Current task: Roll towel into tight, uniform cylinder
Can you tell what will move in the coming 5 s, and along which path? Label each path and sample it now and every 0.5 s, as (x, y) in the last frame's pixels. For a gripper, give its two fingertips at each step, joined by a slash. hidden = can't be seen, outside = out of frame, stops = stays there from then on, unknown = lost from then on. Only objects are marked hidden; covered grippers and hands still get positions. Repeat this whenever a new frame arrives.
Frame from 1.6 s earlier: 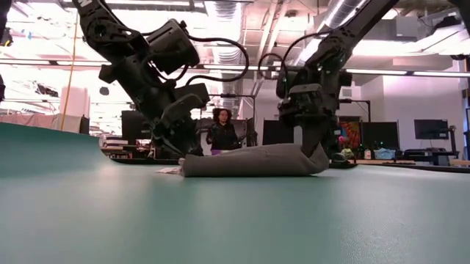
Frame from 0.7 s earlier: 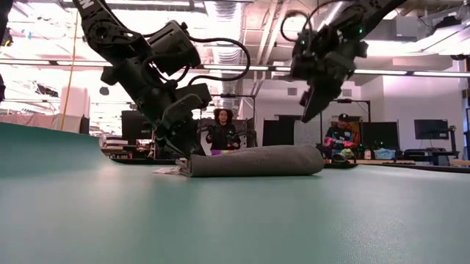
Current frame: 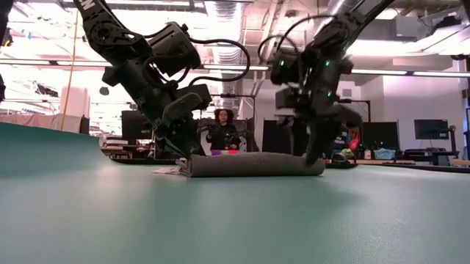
gray rolled towel: (253, 164) (250, 165) (253, 165) (265, 163) (264, 163) (266, 161) stops
left gripper: (198, 165)/(206, 161) (199, 165)/(206, 161) (200, 166)/(208, 161) (199, 168)/(207, 161) (194, 172)/(202, 165) (200, 150)/(206, 145) (207, 128)/(211, 124) (216, 131)/(222, 128) (227, 140)/(234, 138) (235, 146)/(241, 143) (240, 143)/(245, 139)
right gripper: (308, 166)/(296, 160) (302, 170)/(295, 163) (306, 170)/(300, 163) (324, 162)/(314, 159) stops

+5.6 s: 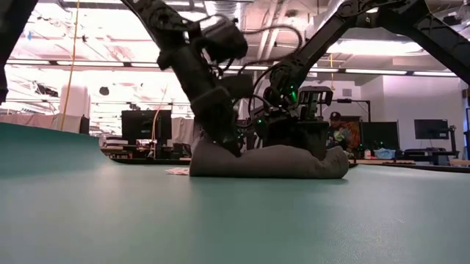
gray rolled towel: (268, 161) (264, 164) (259, 162) (262, 162) (263, 162) (263, 163) (262, 164) (260, 160) (259, 161) (257, 164) (255, 165)
left gripper: (237, 157)/(242, 154) (225, 162)/(231, 160) (219, 161)/(225, 159) stops
right gripper: (322, 161)/(315, 161) (317, 161)/(310, 160) (307, 133)/(299, 129) (331, 71)/(321, 61) (356, 76)/(335, 78) (350, 140)/(321, 133) (342, 166)/(313, 155) (338, 148)/(322, 143) (337, 156)/(317, 148) (337, 173)/(309, 158) (327, 177)/(309, 162)

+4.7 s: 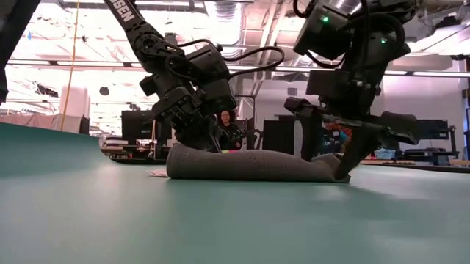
gray rolled towel: (256, 165) (253, 164) (260, 161) (255, 158) (247, 155) (245, 154) (244, 154) (241, 154) (237, 156) (238, 160) (238, 162)
left gripper: (216, 161)/(222, 157) (216, 161)/(222, 157) (213, 161)/(222, 156) (201, 158)/(210, 153) (190, 155)/(199, 151) (193, 137)/(201, 132) (200, 114)/(207, 110) (203, 115)/(210, 111) (201, 141)/(208, 138) (200, 153)/(206, 150) (199, 161)/(204, 158)
right gripper: (337, 180)/(305, 162) (321, 175)/(312, 161) (328, 154)/(324, 150) (316, 153)/(322, 154) (307, 154)/(316, 154) (304, 155)/(313, 154) (302, 155)/(312, 154) (299, 154)/(308, 154) (295, 154)/(305, 154) stops

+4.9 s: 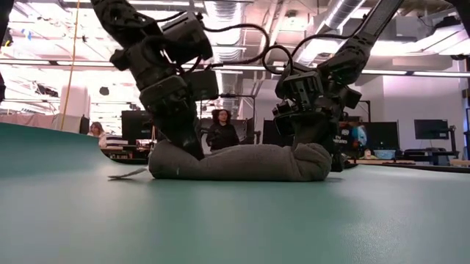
left gripper: (199, 161)/(205, 158) (197, 161)/(203, 157) (198, 161)/(203, 157) (198, 161)/(203, 157) (198, 161)/(204, 157) (198, 160)/(204, 157) (203, 139)/(208, 136) (209, 113)/(214, 110) (207, 127)/(211, 123) (199, 151)/(205, 146) (196, 158)/(203, 153)
right gripper: (295, 154)/(305, 154) (287, 150)/(297, 152) (280, 131)/(285, 129) (264, 117)/(267, 113) (258, 145)/(262, 142) (257, 156)/(261, 153) (259, 156)/(262, 153) (261, 156)/(265, 152) (262, 155)/(266, 152) (262, 156)/(266, 152) (267, 154)/(271, 151)

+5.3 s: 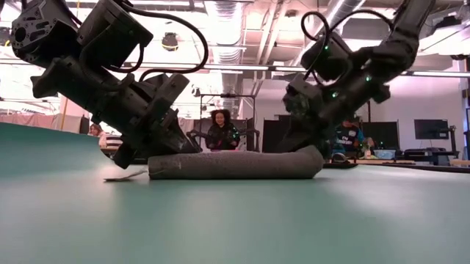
gray rolled towel: (236, 164) (237, 165) (238, 165) (241, 163) (245, 162) stops
left gripper: (196, 158)/(203, 153) (196, 158)/(203, 154) (196, 159)/(203, 155) (193, 137)/(198, 133) (185, 77)/(189, 74) outside (132, 42)/(135, 38) (131, 52)/(134, 48) (128, 69)/(132, 65) (122, 94)/(126, 91) (114, 121)/(118, 117)
right gripper: (275, 152)/(278, 149) (279, 155)/(283, 152) (284, 158)/(288, 156) (290, 159)/(294, 157) (294, 89)/(297, 87) (343, 22)/(347, 21) (375, 25)/(379, 22) (373, 49)/(376, 46) (368, 63)/(371, 59) (364, 74)/(366, 70) (364, 74)/(366, 70)

